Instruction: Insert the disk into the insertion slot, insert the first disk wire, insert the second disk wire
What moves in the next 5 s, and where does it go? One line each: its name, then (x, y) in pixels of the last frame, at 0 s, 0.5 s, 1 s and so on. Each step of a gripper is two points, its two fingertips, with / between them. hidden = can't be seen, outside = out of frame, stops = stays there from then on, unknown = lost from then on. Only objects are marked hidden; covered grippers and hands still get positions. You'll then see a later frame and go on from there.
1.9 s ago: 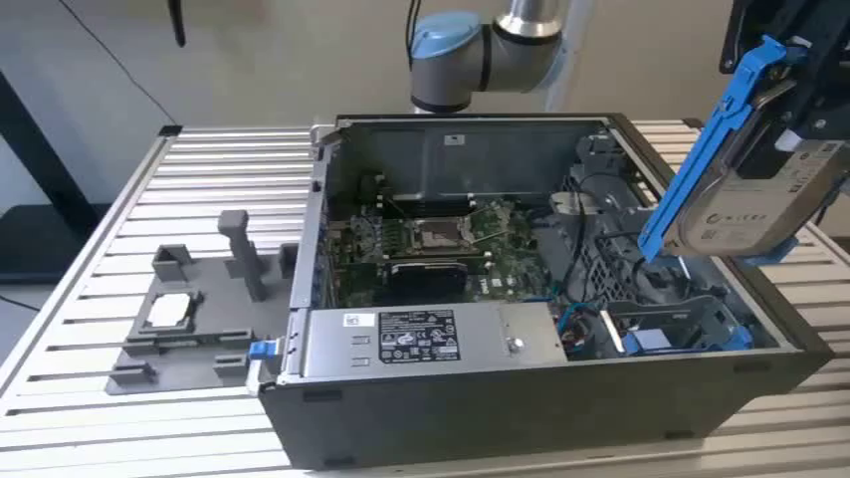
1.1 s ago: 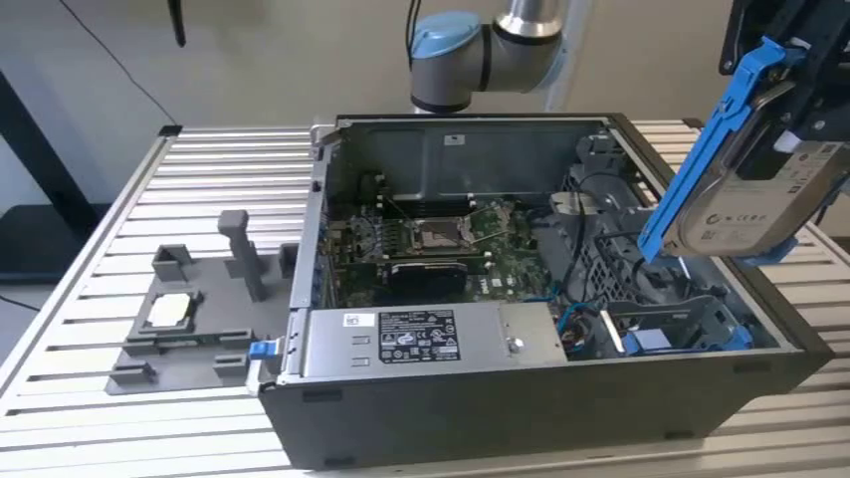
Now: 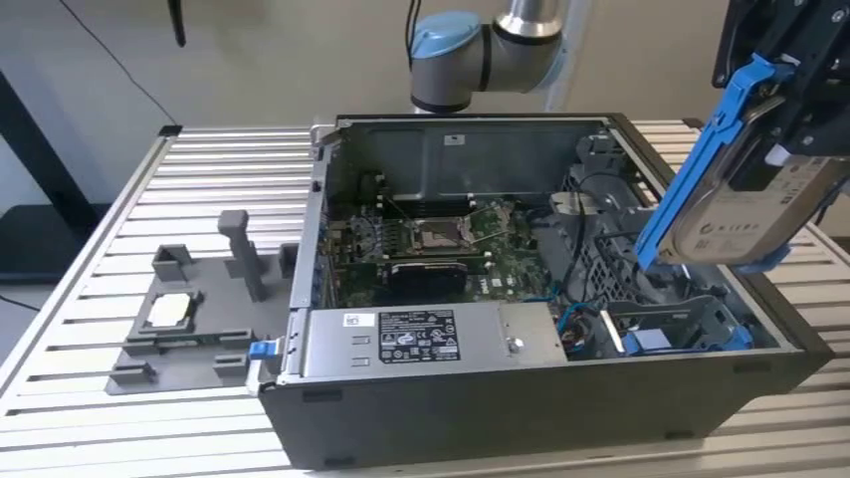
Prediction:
hard disk in blue caddy: (761, 177) (758, 183) (755, 190) (752, 195) (750, 200) (750, 204) (749, 207) (750, 212) (752, 216) (753, 221) (752, 226)
gripper: (730, 162)/(751, 182) (727, 167)/(747, 188) (723, 173)/(744, 193) (721, 177)/(741, 198) (719, 181)/(739, 202) (718, 185)/(738, 206) (718, 189)/(738, 210) (719, 194)/(740, 215) (722, 200)/(743, 221) (723, 204)/(744, 226) (721, 210)/(742, 231)

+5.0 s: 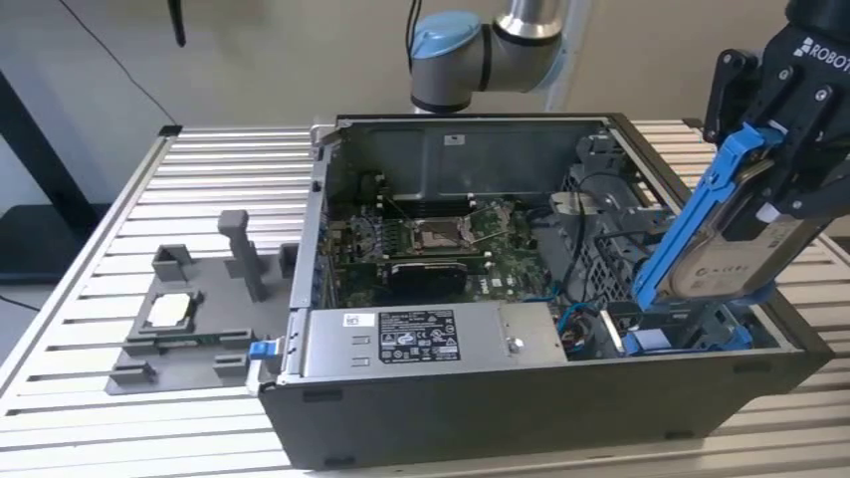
hard disk in blue caddy: (752, 226) (743, 233) (739, 238) (737, 240) (736, 240) (733, 242) (730, 245) (725, 247) (720, 249) (717, 252) (714, 254)
gripper: (721, 210)/(742, 231) (715, 217)/(736, 239) (712, 223)/(732, 245) (711, 224)/(731, 246) (710, 224)/(730, 245) (705, 224)/(724, 246) (702, 229)/(720, 250) (698, 231)/(715, 252) (694, 234)/(710, 255) (691, 238)/(707, 259) (689, 239)/(705, 260)

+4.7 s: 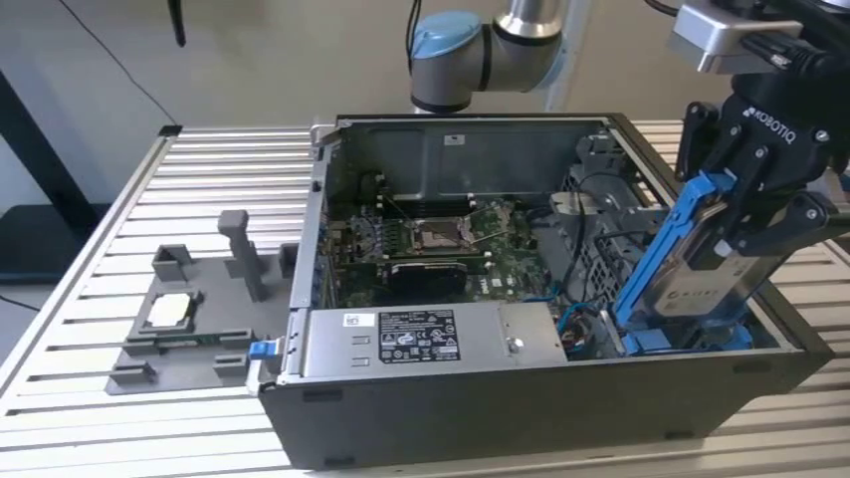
hard disk in blue caddy: (716, 254) (713, 254) (709, 257) (704, 261) (700, 265) (695, 269) (693, 271) (688, 281) (663, 329) (653, 348) (653, 348)
gripper: (690, 239)/(706, 260) (688, 239)/(704, 260) (684, 240)/(700, 260) (679, 243)/(694, 263) (673, 248)/(687, 268) (669, 254)/(683, 274) (669, 254)/(683, 274) (668, 254)/(682, 274) (666, 250)/(686, 277) stops

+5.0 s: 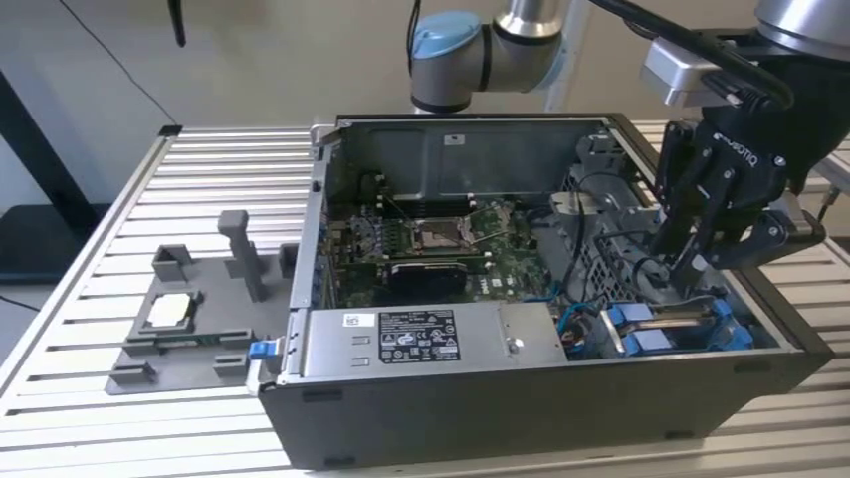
gripper: (668, 246)/(687, 273) (668, 239)/(687, 266) (668, 234)/(687, 260) (664, 227)/(683, 253) (661, 224)/(681, 249) (660, 223)/(680, 248) (657, 222)/(678, 246) stops

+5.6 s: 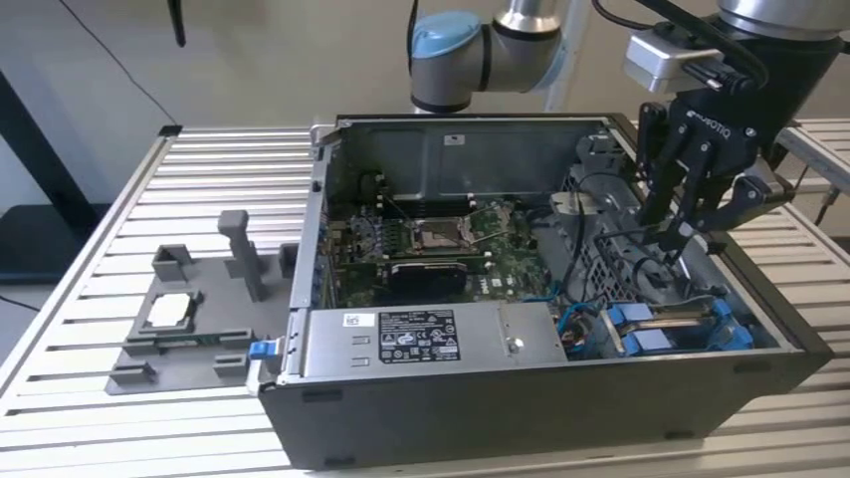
gripper: (653, 218)/(674, 242) (655, 222)/(670, 239) (659, 227)/(665, 234) (659, 228)/(665, 234) (659, 228)/(665, 235) (659, 229)/(666, 235) (664, 234)/(670, 241) (668, 239)/(675, 247) (670, 243)/(676, 250) stops

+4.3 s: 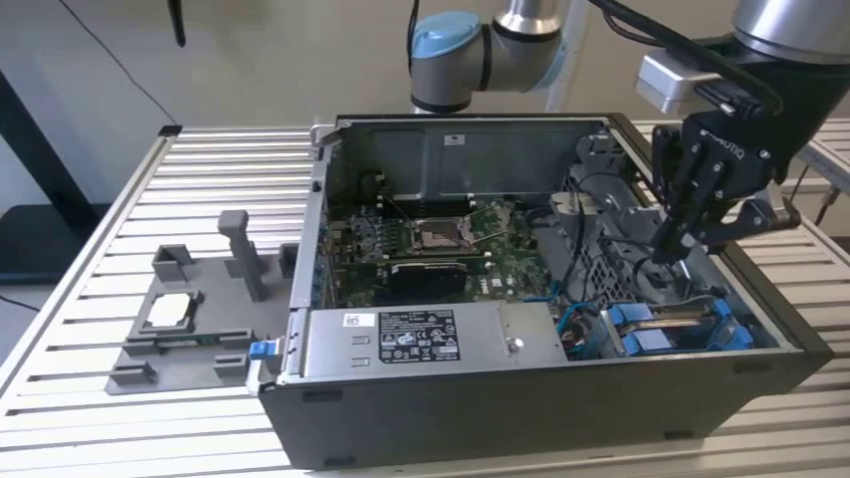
gripper: (669, 244)/(675, 251) (672, 246)/(678, 253) (677, 249)/(683, 256) (682, 253)/(689, 261) (686, 258)/(693, 266) (691, 262)/(698, 270) (696, 266)/(702, 274) (699, 267)/(706, 275) (702, 268)/(708, 276) stops

